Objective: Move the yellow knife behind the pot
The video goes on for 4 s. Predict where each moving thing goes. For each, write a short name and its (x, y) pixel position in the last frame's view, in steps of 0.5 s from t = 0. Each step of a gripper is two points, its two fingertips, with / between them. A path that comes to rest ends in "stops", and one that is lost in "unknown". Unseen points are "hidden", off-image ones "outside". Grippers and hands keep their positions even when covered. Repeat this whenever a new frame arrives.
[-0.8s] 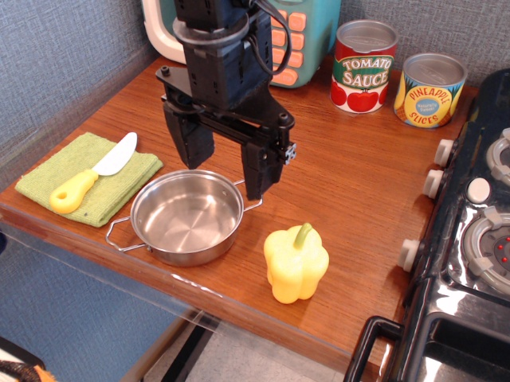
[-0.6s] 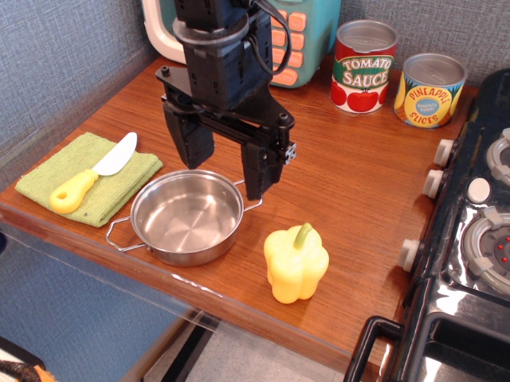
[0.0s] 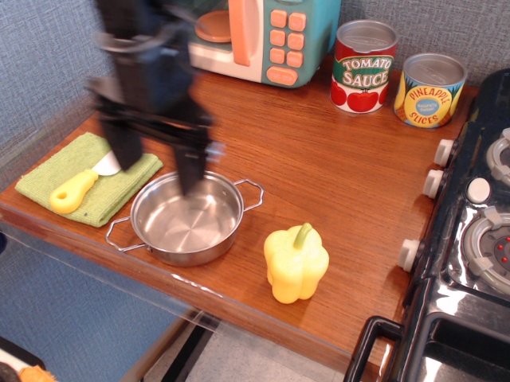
toy knife with yellow handle: (94, 173) (94, 173) (94, 173) (94, 173) (94, 173) (105, 147) (117, 122) (175, 94) (213, 116)
black robot gripper: (128, 166)/(189, 192) (41, 187)/(99, 212) (17, 185)/(74, 205) (20, 183)/(73, 200) (38, 182)/(90, 199) (58, 159)/(100, 172) (77, 136)/(111, 146) (141, 108)/(170, 116) (182, 129)/(213, 139)

